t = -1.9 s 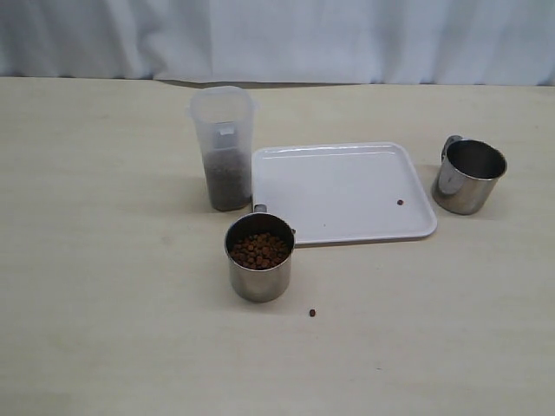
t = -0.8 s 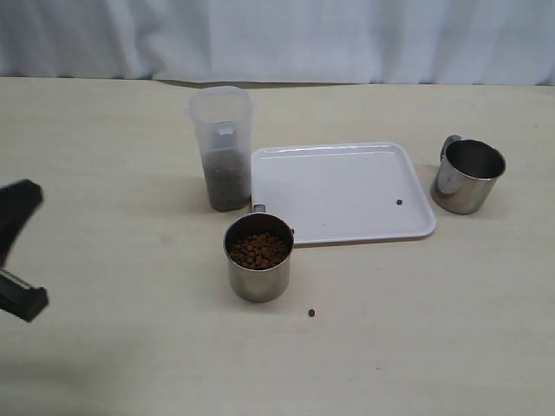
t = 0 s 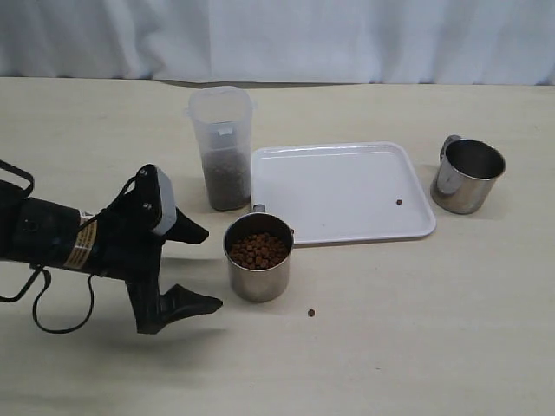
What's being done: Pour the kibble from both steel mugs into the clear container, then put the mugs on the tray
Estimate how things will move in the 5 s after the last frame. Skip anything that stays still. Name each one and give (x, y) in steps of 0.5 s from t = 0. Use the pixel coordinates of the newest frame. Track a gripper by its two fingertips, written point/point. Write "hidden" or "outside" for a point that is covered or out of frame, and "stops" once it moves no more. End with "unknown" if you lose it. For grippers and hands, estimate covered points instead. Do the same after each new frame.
steel mug: (259, 256) (259, 256) (259, 254) (259, 250) (259, 244) (257, 221) (234, 166) (117, 83) (74, 66) (121, 70) (137, 72)
robot's left gripper: (205, 253)/(213, 304) (241, 244)/(245, 292) (264, 243)/(266, 289) (275, 243)/(278, 290) (277, 242)/(281, 281) (284, 221)/(281, 265) (278, 159)/(277, 205) (110, 68)/(155, 98) (48, 57)/(100, 81) (117, 52)/(158, 88) (124, 52)/(163, 91)

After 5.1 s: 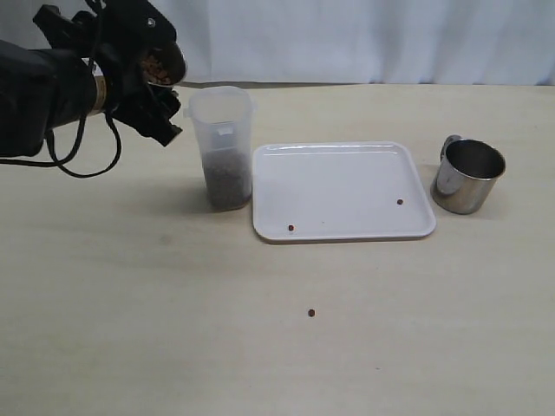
steel mug: (139, 73) (150, 65) (152, 63) (155, 61) (161, 58) (167, 56) (173, 55) (179, 55) (181, 46) (183, 48) (187, 47)
robot's left gripper: (127, 51)/(166, 90) (134, 30)/(171, 75) (136, 32)/(165, 81) (160, 21)/(182, 73) (166, 15)/(182, 68) (170, 17)/(182, 69) (178, 18)/(180, 71) (182, 19)/(181, 72) (186, 3)/(183, 57) (190, 10)/(181, 61) (195, 13)/(181, 61)

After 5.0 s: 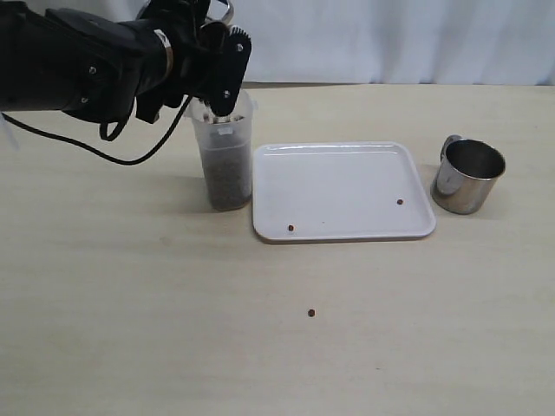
steel mug: (187, 47) (187, 42) (188, 40) (191, 41) (191, 40) (190, 41) (198, 44) (199, 46) (201, 38) (203, 45) (199, 42)
robot's left gripper: (195, 13)/(181, 61) (201, 5)/(182, 53) (202, 6)/(179, 51) (210, 11)/(181, 51) (215, 8)/(183, 47) (208, 7)/(176, 46) (224, 26)/(189, 62) (229, 29)/(188, 59) (218, 2)/(176, 35) (225, 37)/(183, 63) (220, 17)/(181, 50)

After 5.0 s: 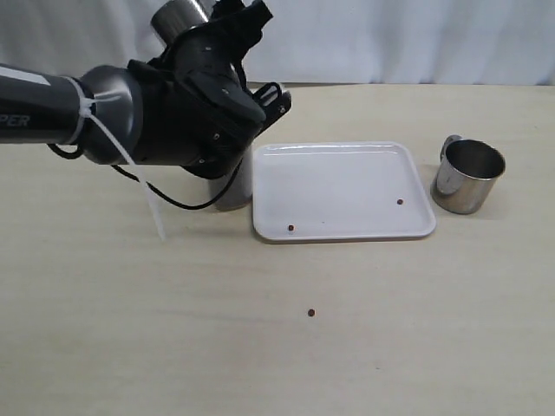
steel mug: (199, 42) (185, 43) (348, 77) (394, 126) (407, 148) (408, 163) (405, 172) (401, 180) stops
robot's left gripper: (220, 17)/(181, 50) outside/(176, 55) (368, 62)/(390, 102) (414, 111)/(439, 148) (407, 141)/(431, 175) (413, 155)/(435, 188) (408, 167)/(430, 198) (406, 166)/(430, 198) (406, 162)/(435, 195) (435, 94)/(471, 127) (233, 24)/(233, 24)

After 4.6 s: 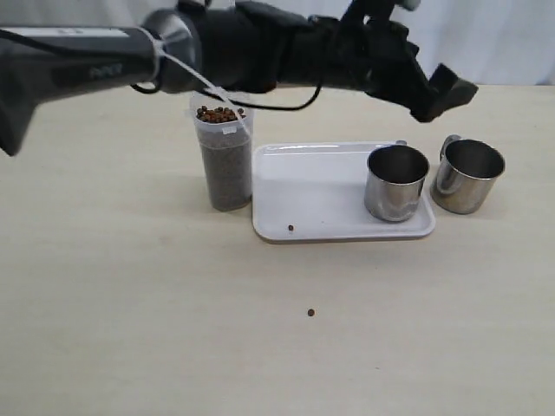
robot's left gripper: (439, 65)/(479, 97) outside outside outside outside outside outside outside outside outside outside

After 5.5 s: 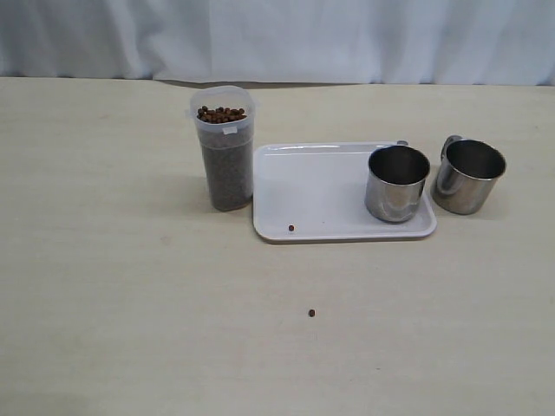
steel mug: (468, 175) (468, 175) (468, 175) (468, 175) (468, 175) (468, 175) (468, 175) (468, 175) (468, 175) (468, 175) (494, 107)
robot's right gripper: outside outside outside outside outside outside outside (459, 165)/(511, 159) (459, 170)/(509, 161) (450, 173)/(497, 166) (475, 112)/(525, 103)

